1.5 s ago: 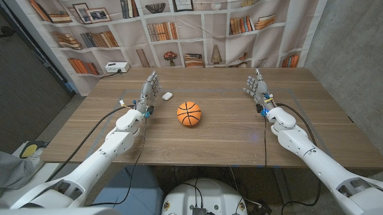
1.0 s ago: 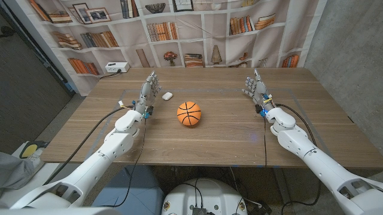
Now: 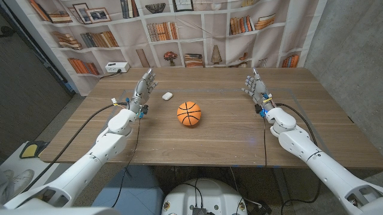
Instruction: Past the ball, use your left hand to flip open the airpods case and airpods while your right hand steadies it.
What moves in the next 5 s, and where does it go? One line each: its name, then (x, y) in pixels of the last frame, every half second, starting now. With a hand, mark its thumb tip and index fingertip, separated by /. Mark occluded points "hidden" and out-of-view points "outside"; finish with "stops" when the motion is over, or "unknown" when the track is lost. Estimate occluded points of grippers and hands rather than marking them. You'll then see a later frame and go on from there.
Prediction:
left robot hand: (151, 69)/(155, 74) (151, 69)/(154, 74) (152, 70)/(153, 74) (156, 69)/(153, 69) (162, 68)/(155, 65) (165, 68)/(156, 62) (168, 68)/(158, 60) (170, 69)/(160, 57) (171, 70)/(162, 55) (172, 72)/(163, 52) (173, 75)/(165, 53)
right robot hand: (254, 68)/(248, 76) (252, 68)/(246, 77) (250, 69)/(244, 77) (247, 68)/(243, 76) (243, 69)/(242, 76) (242, 68)/(242, 75) (240, 68)/(241, 74) (240, 69)/(240, 74) (241, 69)/(241, 74) stops

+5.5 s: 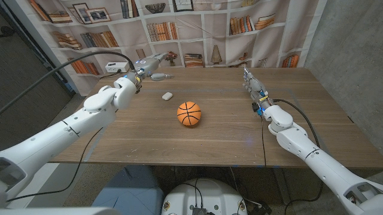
left robot hand: (173, 76)/(169, 53) (171, 77)/(172, 54) (171, 79)/(175, 55) (173, 82)/(178, 57) (173, 84)/(179, 59) (171, 85)/(179, 62) (169, 86)/(181, 67) (168, 87)/(182, 69) (165, 89)/(181, 72) (164, 91)/(180, 74) (165, 92)/(180, 76)
right robot hand: (244, 68)/(244, 73) (245, 69)/(245, 74) (246, 70)/(247, 74) (248, 70)/(248, 75) (249, 71)/(249, 76) (251, 71)/(250, 76) (253, 72)/(252, 77) stops

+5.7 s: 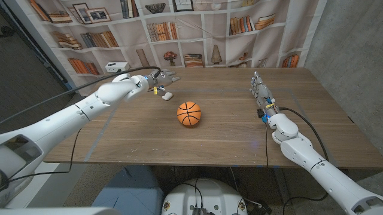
left robot hand: (166, 95)/(180, 78) (166, 96)/(180, 79) (164, 97)/(179, 81) (162, 97)/(178, 81) (161, 97)/(177, 81) (161, 97)/(177, 82) (160, 98)/(177, 83) stops

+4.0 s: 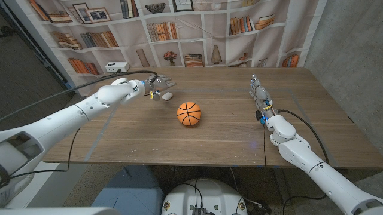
left robot hand: (159, 99)/(176, 84) (159, 100)/(176, 85) (159, 100)/(176, 85) (160, 100)/(176, 86) (161, 101)/(177, 86) (162, 101)/(178, 88) (162, 102)/(178, 89) (162, 102)/(178, 90) (163, 103)/(177, 90) stops

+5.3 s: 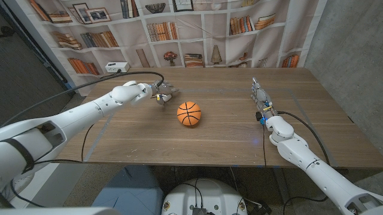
white airpods case: (167, 97) (167, 98) (168, 98) (171, 96) (174, 91) (178, 85) (180, 81) (181, 78) (183, 76) (186, 75) (188, 74)
left robot hand: (164, 105)/(175, 93) (164, 105)/(174, 94) (165, 105)/(173, 94) (168, 103)/(175, 92) (172, 98)/(177, 86) (176, 92)/(180, 79) (178, 88)/(181, 75) (180, 84)/(182, 73) (182, 82)/(183, 71) (185, 81)/(184, 70) (187, 79)/(186, 69)
right robot hand: (253, 78)/(253, 84) (253, 78)/(253, 84) (253, 78)/(253, 84) (253, 78)/(253, 84) (255, 78)/(254, 84) (257, 78)/(255, 84) (259, 78)/(257, 84) (261, 79)/(259, 85) stops

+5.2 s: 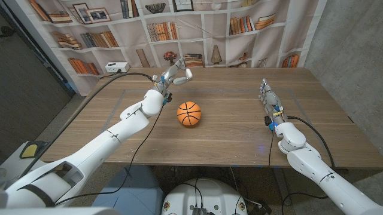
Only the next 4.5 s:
white airpods case: (189, 74) (192, 73) (194, 73) (197, 73) (200, 73) (203, 73) (204, 72) (206, 71) (210, 70) (212, 69)
left robot hand: (189, 79)/(187, 69) (192, 77)/(189, 69) (194, 77)/(191, 69) (197, 77)/(194, 70) (200, 76)/(197, 70) (203, 76)/(200, 70) (204, 74)/(201, 69) (206, 73)/(203, 68) (210, 71)/(206, 67) (212, 70)/(208, 66)
right robot hand: (264, 79)/(262, 84) (263, 80)/(262, 84) (264, 80)/(263, 85) (264, 81)/(264, 84) (262, 81)/(266, 81) (259, 81)/(267, 79) (254, 82)/(266, 76) (250, 84)/(264, 74) (246, 83)/(262, 70) (242, 83)/(262, 66)

